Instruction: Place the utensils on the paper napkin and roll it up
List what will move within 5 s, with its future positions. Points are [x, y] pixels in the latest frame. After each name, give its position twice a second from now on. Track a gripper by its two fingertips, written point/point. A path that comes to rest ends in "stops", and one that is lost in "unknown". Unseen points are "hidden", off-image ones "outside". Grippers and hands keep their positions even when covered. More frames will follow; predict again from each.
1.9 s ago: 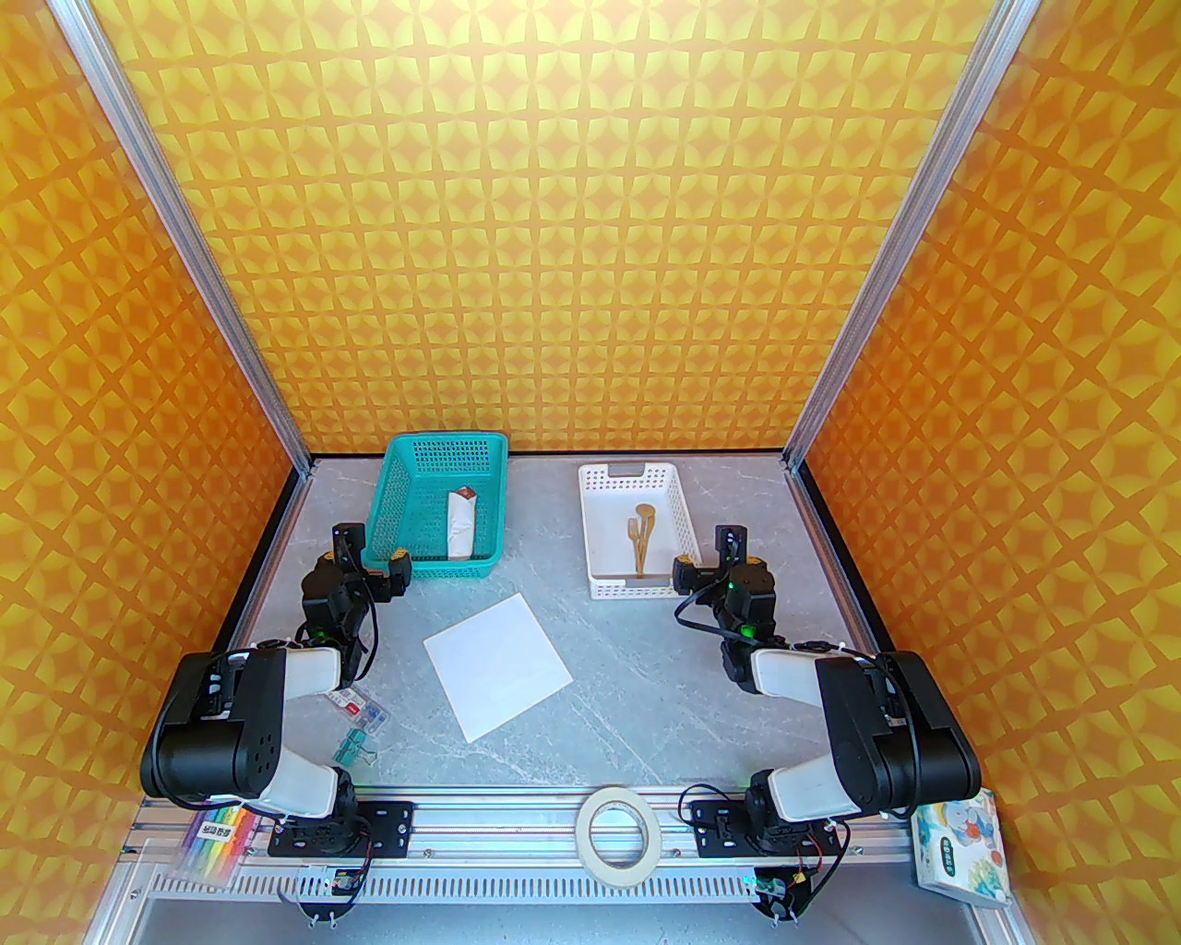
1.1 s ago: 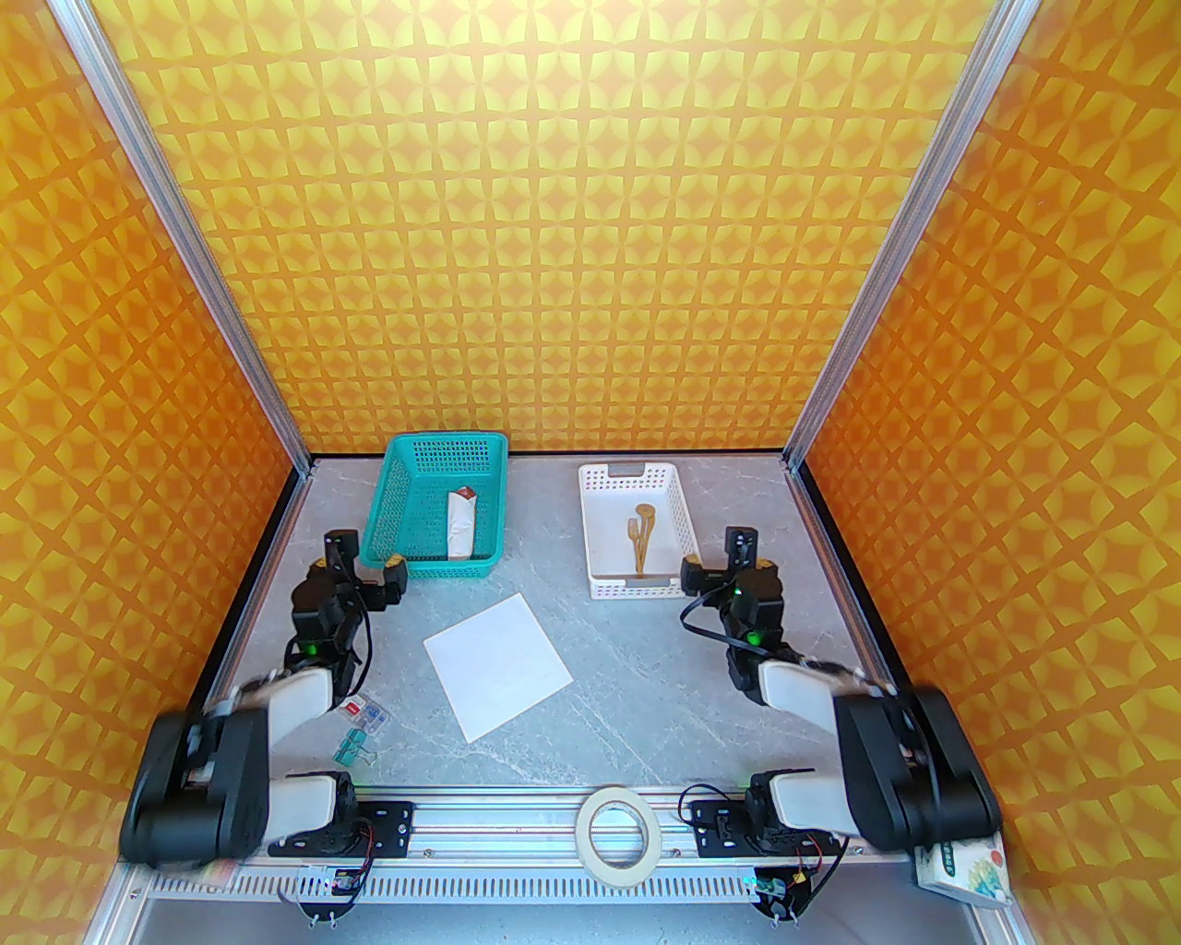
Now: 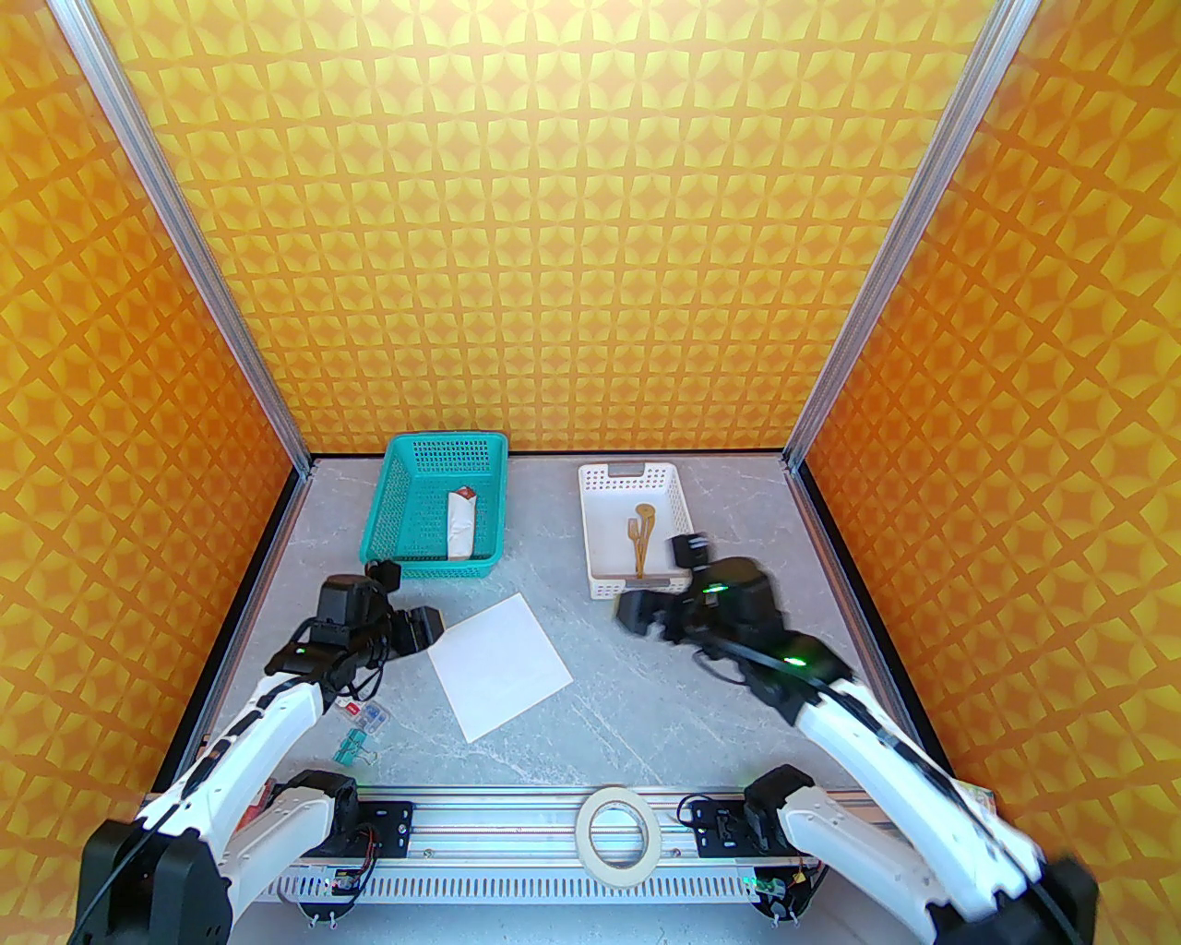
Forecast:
white paper napkin: [496, 664] [496, 664] [496, 664] [498, 667] [503, 670] [512, 670] stops
left gripper: [384, 615]/[439, 629] [406, 626]/[443, 639] [417, 626]/[447, 642] [421, 632]/[448, 649] [427, 641]/[453, 659] [438, 646]/[466, 665] [448, 652]/[478, 670] [399, 574]/[461, 594] [356, 572]/[428, 570] stops
right gripper: [620, 615]/[683, 591] [528, 668]/[554, 648] [537, 675]/[548, 659] [543, 678]/[550, 663] [550, 674]/[559, 659] [558, 661]/[571, 645] [567, 648]/[583, 631] [609, 570]/[637, 561] [622, 550]/[644, 548] stops

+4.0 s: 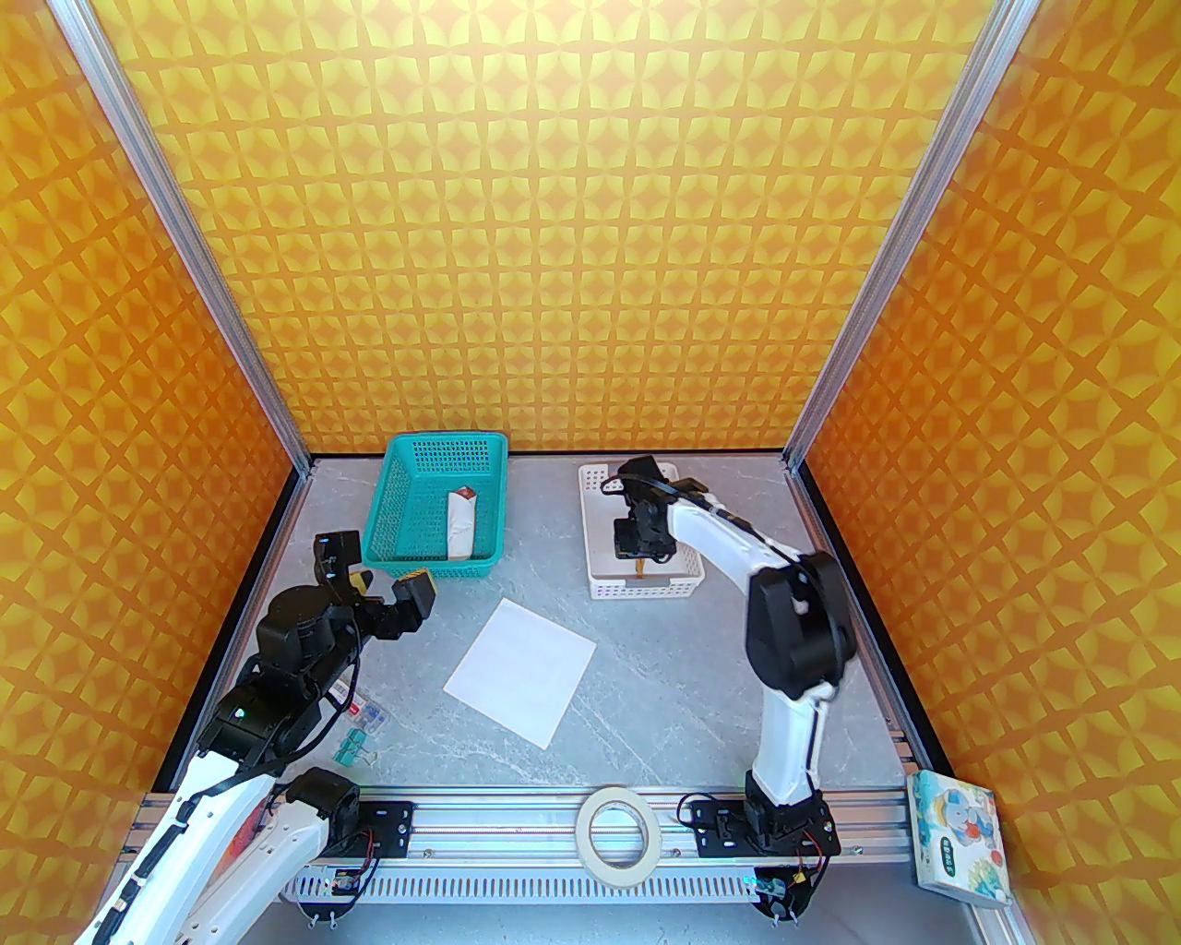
wooden fork: [635, 545] [635, 545] [635, 545] [637, 545] [640, 542] [636, 540] [603, 556] [567, 586] [533, 632] [524, 651] [519, 650]
right gripper: [622, 550]/[644, 548] [624, 551]/[644, 549] [626, 552]/[644, 550] [632, 551]/[643, 550] [636, 546]/[643, 546] [632, 541]/[639, 541] [599, 559]/[607, 558] [563, 591]/[571, 589] [530, 636]/[537, 634] [521, 653]/[528, 651] [515, 652]/[522, 650]

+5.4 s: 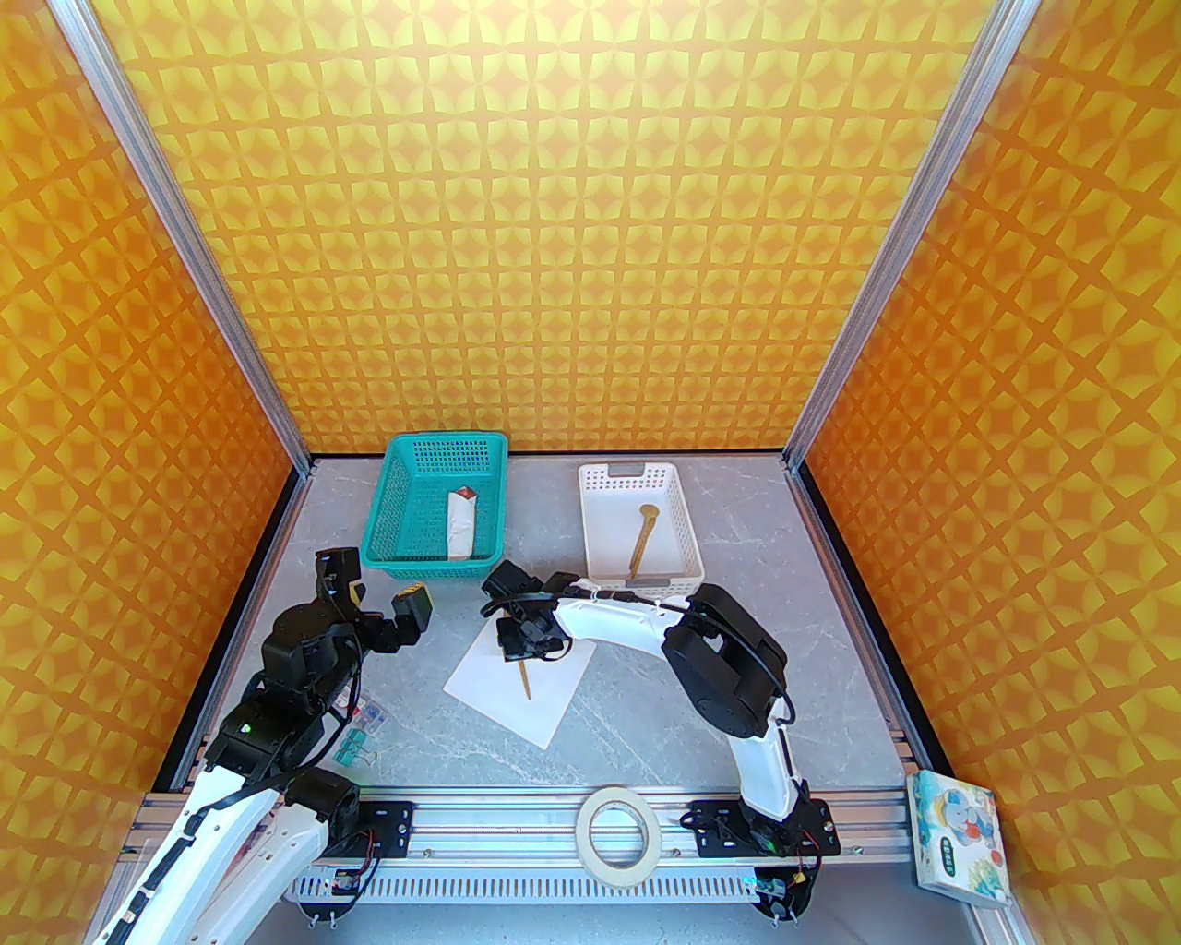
left gripper: [354, 583]/[423, 583] [354, 583]/[423, 585] [351, 581]/[419, 583] [318, 568]/[403, 582] [340, 560]/[413, 595] [369, 565]/[431, 613] [377, 568]/[437, 618] stops
right gripper: [515, 655]/[522, 653] [511, 657]/[528, 653] [507, 650]/[526, 646] [526, 606]/[544, 602] [580, 558]/[600, 556] [621, 544]/[640, 545] [632, 544]/[650, 546] [634, 547]/[651, 548] stops

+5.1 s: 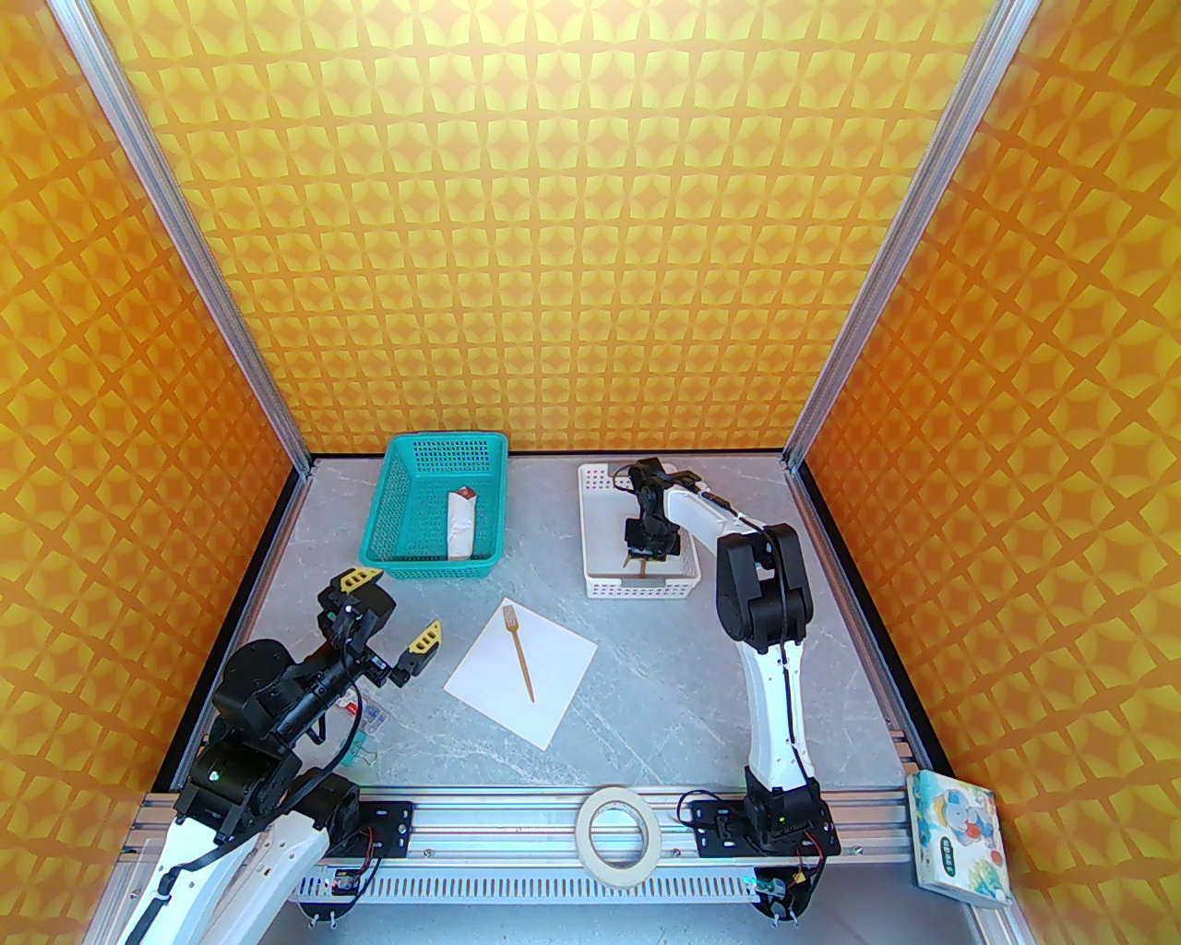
wooden knife: [646, 543] [646, 543] [647, 538] [651, 522] [615, 554] [568, 598] [539, 631] [534, 647] [531, 657] stops
right gripper: [640, 552]/[650, 552] [642, 552]/[650, 552] [644, 544]/[651, 544] [647, 529]/[654, 529] [613, 565]/[620, 564] [569, 613]/[576, 612] [540, 649]/[548, 647] [535, 664]/[542, 662] [531, 674]/[539, 672] stops

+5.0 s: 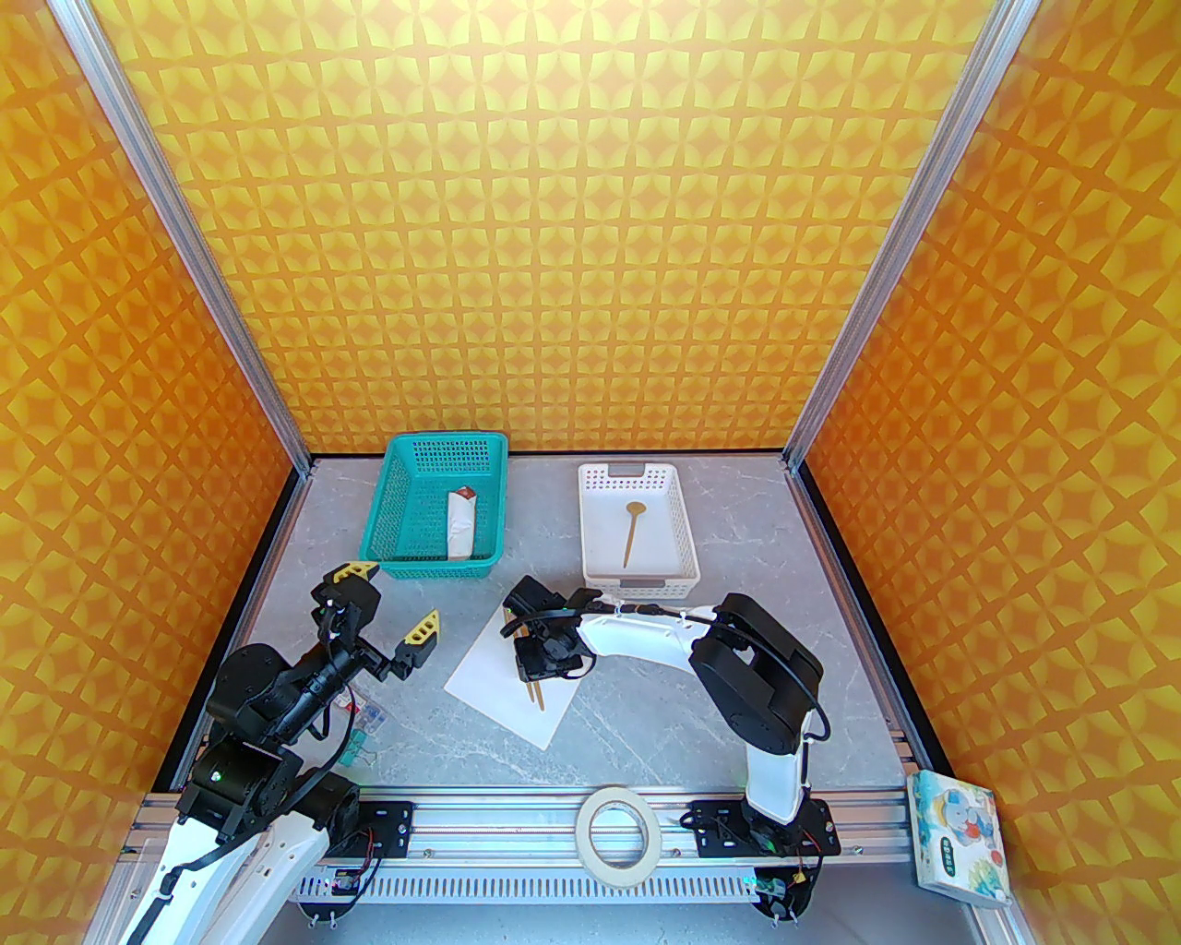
right gripper: [526, 675]/[541, 672] [550, 633]/[566, 631] [574, 591]/[591, 589] [598, 548]/[616, 548] [616, 530]/[637, 532] [622, 530]/[640, 532] [622, 533]/[638, 535] [623, 535]/[638, 535] [629, 535]/[637, 535] [630, 531]/[637, 531] [633, 515]/[641, 515]

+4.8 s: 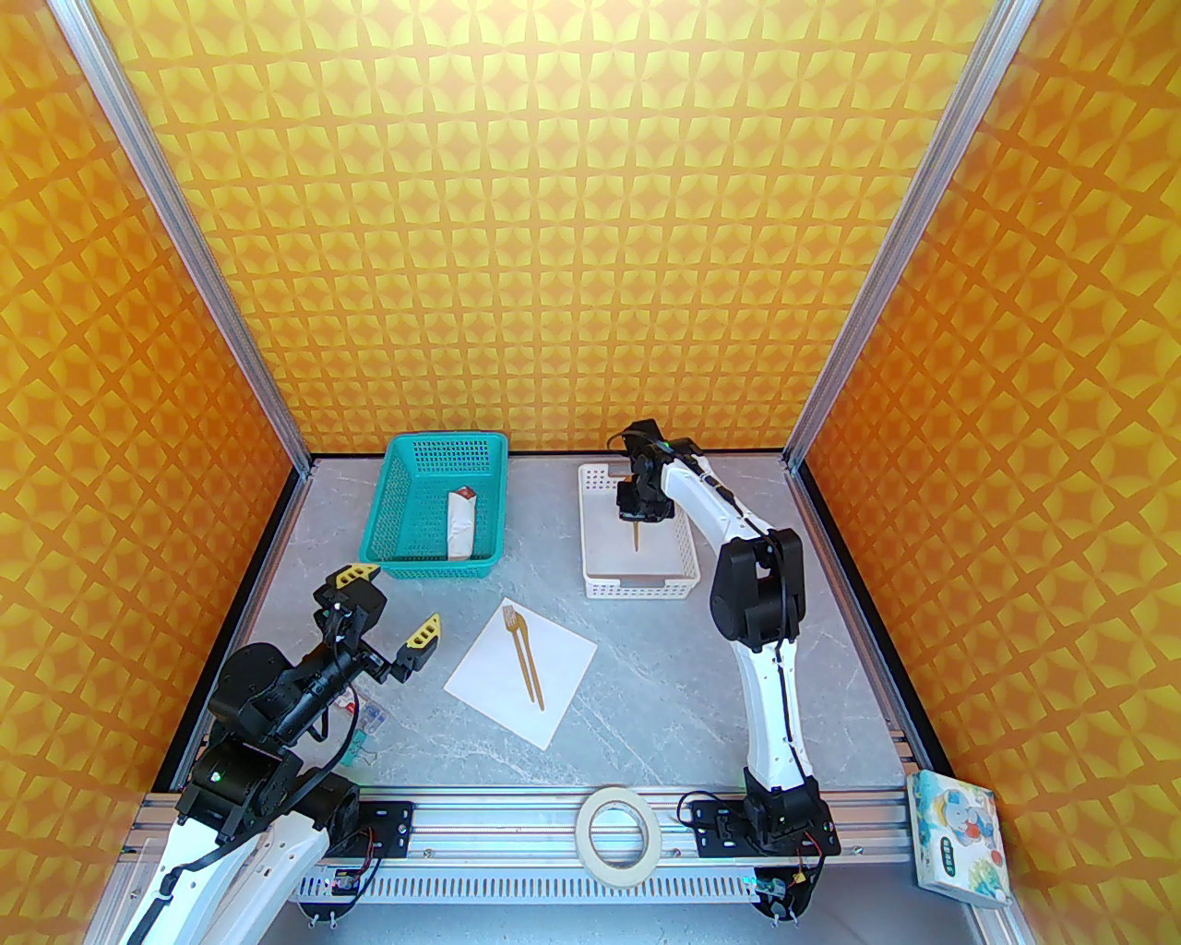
wooden spoon: [635, 511] [640, 506] [594, 560] [548, 615] [519, 652] [513, 657] stops
left gripper: [378, 565]/[439, 613] [378, 565]/[439, 613] [377, 566]/[438, 613] [375, 566]/[438, 614] [375, 567]/[437, 615] [375, 567]/[437, 615] [375, 567]/[437, 616] [375, 568]/[437, 616] [375, 569]/[437, 616] [376, 570]/[437, 616] [413, 598]/[458, 642]
right gripper: [631, 517]/[638, 517] [637, 513]/[644, 513] [591, 569]/[599, 568] [546, 625]/[553, 624] [517, 664]/[524, 663] [511, 672]/[519, 670] [510, 673]/[517, 671] [506, 674]/[519, 671] [502, 664]/[519, 660] [530, 618]/[548, 615] [620, 585]/[638, 578]

